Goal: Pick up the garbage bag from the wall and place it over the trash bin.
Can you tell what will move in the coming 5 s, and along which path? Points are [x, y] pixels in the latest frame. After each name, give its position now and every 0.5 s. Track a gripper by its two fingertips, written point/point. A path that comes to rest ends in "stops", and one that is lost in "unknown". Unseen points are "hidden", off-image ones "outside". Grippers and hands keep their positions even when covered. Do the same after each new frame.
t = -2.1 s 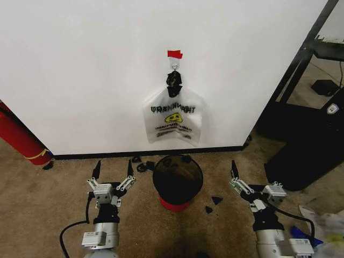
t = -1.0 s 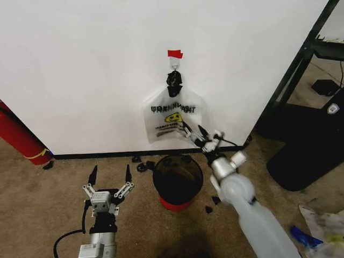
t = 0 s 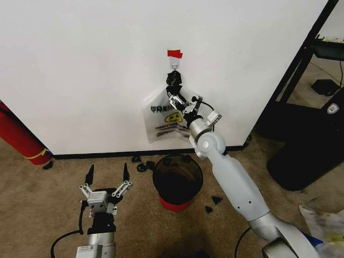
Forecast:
translucent plastic bag with blue handles: [173, 116] [173, 116] [174, 115] [176, 115] [179, 116] [185, 119] [188, 126] [188, 132] [189, 135] stops
robot's left gripper: [94, 166]/[124, 164] [93, 166]/[123, 163] [92, 166]/[123, 164] [95, 167]/[125, 165] [100, 166]/[129, 164] [101, 164]/[130, 162] [103, 163]/[132, 162] [104, 164]/[133, 163] [105, 164]/[134, 163] [107, 165]/[135, 164] [111, 159]/[135, 153]
robot's right gripper: [177, 94]/[168, 90] [174, 91]/[171, 90] [176, 94]/[176, 94] [177, 116]/[177, 116] [181, 136]/[181, 136] [186, 156]/[186, 156] [201, 167]/[201, 167] [199, 183]/[199, 183] [202, 192]/[202, 192] [208, 197]/[208, 197] [202, 192]/[201, 192]

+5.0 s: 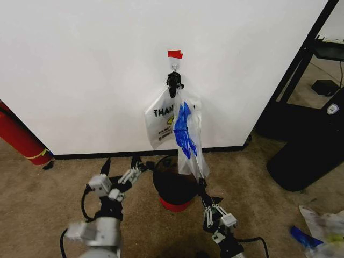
translucent plastic bag with blue handles: [189, 135] [189, 135] [189, 135] [189, 135] [189, 135] [189, 135] [181, 131] [178, 129] stops
robot's left gripper: [111, 159]/[135, 153] [156, 140]/[174, 134] [167, 138]/[185, 135] [174, 137]/[186, 134] [181, 136]/[186, 135] [183, 133]/[183, 133] [177, 132]/[177, 132] [181, 132]/[181, 132] [185, 132]/[185, 132] stops
robot's right gripper: [202, 192]/[201, 192] [202, 191]/[202, 191] [203, 190]/[203, 190] [205, 190]/[205, 190] [206, 190]/[206, 190] [207, 189]/[207, 189] [213, 187]/[209, 188] [232, 168]/[214, 175] [231, 138]/[210, 148] [208, 131]/[192, 140] [194, 136]/[188, 139]

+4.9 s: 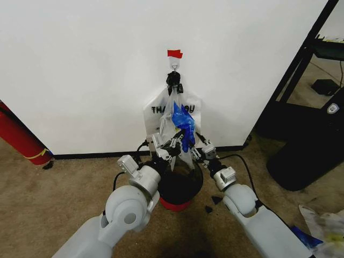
translucent plastic bag with blue handles: [178, 130] [179, 130] [181, 132] [182, 137] [178, 145] [181, 152] [179, 157] [177, 163] [180, 168] [181, 172] [178, 174]
robot's left gripper: [184, 131]/[184, 131] [184, 130]/[184, 130] [170, 135]/[170, 135] [164, 151]/[164, 151] [163, 155]/[163, 155] [161, 147]/[161, 147] [161, 144]/[161, 144] [155, 154]/[155, 154] [145, 165]/[145, 165] [142, 174]/[142, 174] [138, 175]/[138, 175]
robot's right gripper: [198, 134]/[189, 139] [191, 137]/[191, 137] [204, 136]/[204, 136] [206, 153]/[206, 153] [207, 162]/[207, 162] [206, 157]/[206, 157] [205, 156]/[205, 156] [203, 166]/[203, 166] [220, 177]/[220, 177] [213, 183]/[213, 183] [211, 188]/[211, 188]

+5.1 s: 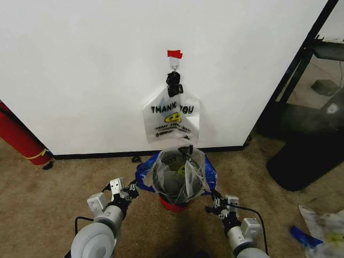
translucent plastic bag with blue handles: [178, 174] [178, 176] [177, 182] [178, 182] [178, 182] [179, 182] stops
robot's left gripper: [138, 177]/[138, 177] [135, 184]/[135, 184] [135, 192]/[135, 192] [140, 192]/[141, 192] [141, 192]/[141, 192] [141, 189]/[143, 189] [131, 194]/[145, 192] [123, 192]/[145, 189] [128, 162]/[149, 163] [141, 151]/[159, 154] [155, 153]/[170, 157]
robot's right gripper: [212, 190]/[212, 190] [217, 193]/[217, 193] [214, 191]/[214, 191] [209, 189]/[209, 189] [210, 188]/[210, 188] [211, 187]/[208, 187] [222, 185]/[208, 186] [231, 191]/[210, 194] [241, 174]/[218, 177] [266, 177]/[238, 177] [270, 178]/[241, 178]

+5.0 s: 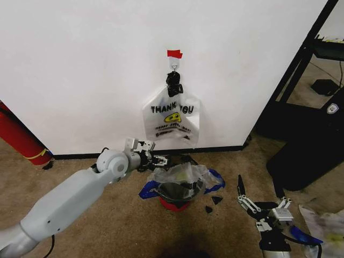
translucent plastic bag with blue handles: [181, 182] [182, 182] [183, 180] [177, 171] [169, 173] [170, 175] [168, 179] stops
black mesh trash bin with red base: [177, 182] [178, 182] [178, 180] [172, 174] [162, 176] [163, 178] [162, 182] stops
robot's left gripper: [155, 153]/[170, 157] [162, 159]/[171, 162] [167, 161]/[168, 161] [155, 158]/[155, 158] [142, 168]/[142, 167] [139, 172]/[139, 172] [139, 177]/[143, 176] [129, 169]/[143, 164] [133, 151]/[155, 151] [131, 147]/[154, 149] [133, 147]/[155, 149]
robot's right gripper: [270, 178]/[241, 178] [271, 177]/[242, 176] [266, 178]/[238, 177] [264, 178]/[236, 177] [256, 178]/[230, 178] [257, 180]/[230, 179] [255, 179]/[228, 179] [253, 181]/[227, 181] [230, 180]/[208, 181] [202, 169]/[183, 172] [196, 175]/[176, 176]

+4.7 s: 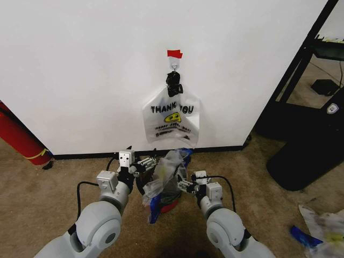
translucent plastic bag with blue handles: [167, 180] [167, 180] [167, 180] [168, 180] [169, 182] [174, 185] [182, 183] [191, 179] [196, 179] [193, 181] [191, 183]
black mesh trash bin with red base: [162, 183] [162, 183] [162, 183] [162, 183] [163, 184] [164, 188] [172, 186] [181, 183] [187, 185] [185, 189] [184, 192]
robot's left gripper: [132, 147]/[154, 149] [132, 148]/[155, 149] [133, 148]/[156, 149] [134, 149]/[157, 151] [136, 151]/[158, 152] [138, 151]/[160, 152] [150, 141]/[173, 144] [181, 146]/[204, 153] [181, 151]/[196, 155] [181, 149]/[183, 150] [179, 146]/[179, 146]
robot's right gripper: [199, 173]/[180, 176] [195, 176]/[176, 177] [191, 177]/[173, 178] [188, 180]/[175, 179] [185, 181]/[183, 181] [186, 178]/[186, 178] [196, 178]/[196, 178] [206, 174]/[206, 174] [211, 171]/[211, 171] [212, 173]/[212, 173] [207, 178]/[207, 178]

